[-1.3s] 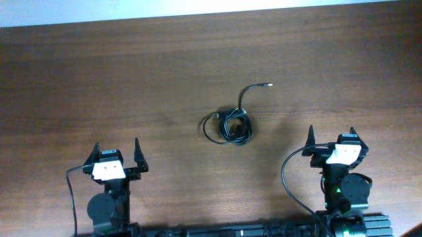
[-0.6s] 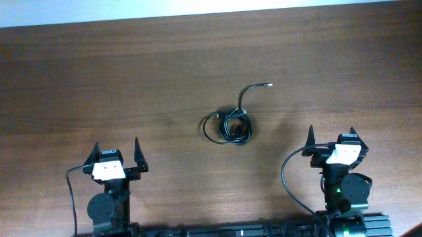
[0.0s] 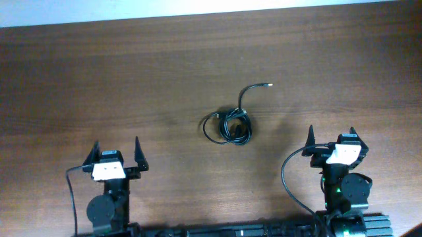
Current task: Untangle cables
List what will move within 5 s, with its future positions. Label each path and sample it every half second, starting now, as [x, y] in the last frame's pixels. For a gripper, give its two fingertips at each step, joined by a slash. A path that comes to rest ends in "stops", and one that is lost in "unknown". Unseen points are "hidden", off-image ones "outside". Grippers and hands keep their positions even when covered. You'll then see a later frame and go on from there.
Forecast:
black cable with slim gold plug: [237, 118] [234, 118] [231, 118] [228, 117] [194, 107] [194, 107] [194, 107] [194, 107] [194, 111] [194, 116] [194, 120]
long black cable: [231, 127] [227, 126] [223, 126] [220, 125] [188, 115] [188, 115] [188, 115] [188, 115] [189, 120] [191, 126] [192, 130]
short black cable: [229, 128] [225, 128] [221, 127] [218, 126] [186, 117] [186, 117] [185, 117] [181, 120] [181, 126] [182, 132] [183, 138]
left gripper: [97, 140]/[136, 136] [135, 135]/[165, 133] [174, 129]/[194, 129] [212, 124]/[223, 126] [181, 116]/[190, 118] [162, 137]/[186, 120] [151, 131]/[178, 112] [149, 116]/[174, 111] [159, 113]/[183, 110] [171, 112]/[196, 108] [184, 113]/[205, 117]

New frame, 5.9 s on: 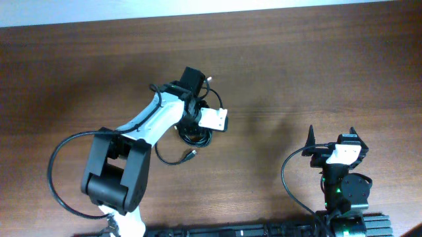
black cable with slim gold plug: [196, 121] [213, 120] [228, 116] [214, 117] [173, 111] [197, 104] [205, 110] [199, 112] [184, 109] [168, 105] [189, 110]
long black cable: [193, 131] [207, 124] [218, 113] [204, 117] [173, 101] [200, 98] [207, 106] [201, 111] [190, 111] [178, 111] [194, 111]
short black cable: [183, 138] [196, 131] [207, 120] [196, 127] [173, 101] [199, 100] [206, 108] [200, 112] [187, 111] [173, 110] [189, 112]
left gripper: [193, 124]/[196, 134] [200, 116]/[206, 122] [206, 105]/[214, 105] [190, 115]/[198, 112] [159, 109]/[164, 100] [188, 103]/[192, 96] [190, 103]/[192, 91] [173, 102]/[175, 85] [160, 100]/[163, 87] [146, 99]/[150, 90] [172, 106]/[177, 98]
right gripper: [311, 125]/[352, 127] [311, 125]/[352, 127] [311, 125]/[352, 127] [311, 125]/[352, 127] [272, 145]/[289, 134] [244, 126]/[251, 120] [215, 116]/[216, 112] [214, 121]/[214, 117] [214, 123]/[215, 119] [214, 125]/[215, 122] [210, 124]/[212, 119]

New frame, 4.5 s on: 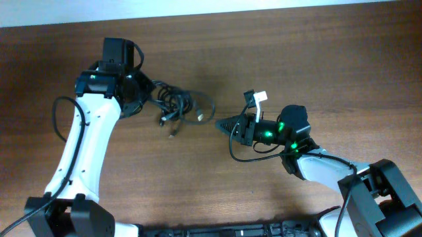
black cable with slim gold plug: [170, 101] [190, 110] [211, 115] [236, 117] [314, 124] [280, 131] [245, 138] [239, 139] [216, 123] [170, 102] [127, 96]
long black cable: [181, 105] [195, 112] [225, 120] [267, 127] [322, 121] [282, 126] [243, 132] [236, 133] [232, 121] [244, 107] [276, 105]
short black cable: [174, 106] [190, 113] [221, 122] [261, 131] [314, 126] [276, 132] [237, 139] [232, 141] [223, 127] [215, 109] [234, 110]
left gripper: [148, 96]/[153, 87] [174, 107]/[178, 99] [180, 106]/[182, 99] [173, 98]/[174, 94] [137, 88]/[143, 78] [151, 91]/[157, 81] [166, 94]/[172, 84] [212, 111]/[216, 105] [199, 111]/[204, 107] [131, 98]/[134, 92] [69, 93]/[71, 88]
right gripper: [215, 125]/[216, 122] [210, 124]/[212, 119] [234, 126]/[236, 120] [269, 127]/[270, 120] [253, 114]/[251, 105] [239, 113]/[236, 105] [225, 112]/[222, 105] [253, 113]/[255, 105] [267, 112]/[268, 106] [303, 105]/[304, 98] [334, 103]/[336, 95]

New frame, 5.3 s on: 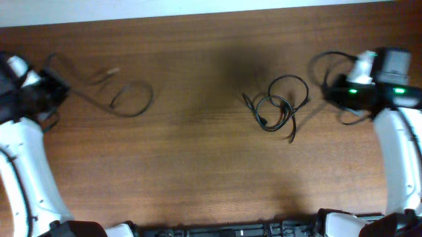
black cable with slim gold plug: [105, 92] [172, 103] [176, 103] stops
long black cable: [289, 105] [262, 78] [302, 65] [299, 74] [292, 84] [284, 73] [276, 54] [262, 58] [322, 29] [386, 39] [392, 40]
short black cable: [272, 111] [270, 99] [274, 96] [274, 95] [274, 95] [273, 87] [271, 76] [267, 71] stops
left gripper: [67, 93]/[69, 88] [151, 96]/[160, 81] [157, 96]/[166, 80] stops
right gripper: [325, 97]/[326, 90] [263, 55]/[260, 49] outside outside [293, 74]/[289, 67] [290, 58]/[287, 52] [286, 37]/[283, 32] [257, 52]/[255, 46] [338, 15]/[337, 9] [391, 34]/[389, 27] [348, 45]/[364, 53]

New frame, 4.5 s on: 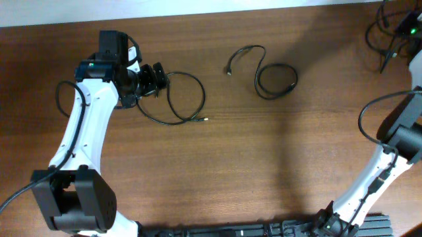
black cable with slim gold plug: [176, 103] [176, 103] [176, 103] [176, 103] [176, 103] [176, 103] [176, 103] [181, 96] [187, 89] [232, 73] [277, 57]
short black cable: [266, 72] [266, 72] [266, 72] [266, 72] [326, 105] [363, 114] [400, 123] stops
left gripper: [157, 96]/[166, 80] [157, 96]/[166, 80] [157, 96]/[166, 80] [157, 96]/[166, 80] [157, 96]/[166, 80] [157, 96]/[166, 80] [157, 96]/[166, 80] [124, 106]/[140, 83] [90, 115]/[114, 86] stops
right gripper: [394, 36]/[392, 29] [345, 45]/[362, 55] [297, 65]/[323, 79] [251, 99]/[270, 101] [319, 105]/[328, 109] [318, 91]/[328, 87] [317, 76]/[328, 65] [254, 89]/[263, 81] [191, 102]/[198, 97] [237, 89]/[241, 83] [283, 75]/[285, 68]

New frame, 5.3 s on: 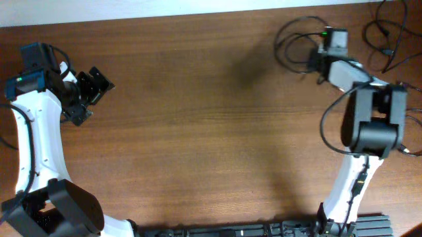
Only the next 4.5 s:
black cable with slim gold plug: [304, 47] [314, 50] [324, 52] [328, 53] stops
long black cable: [392, 38] [392, 38] [392, 39] [392, 39] [392, 39] [392, 40] [392, 40] [394, 41] [396, 48] [396, 49]
left gripper: [90, 115]/[114, 86] [90, 115]/[114, 86] [90, 115]/[114, 86] [90, 115]/[114, 86] [90, 115]/[114, 86] [90, 118]/[113, 89] [105, 90]/[144, 93] [121, 137]/[160, 141] stops
right gripper: [310, 67]/[311, 59] [318, 105]/[340, 100] [326, 142]/[368, 140] [315, 142]/[359, 139] [303, 126]/[342, 124] stops

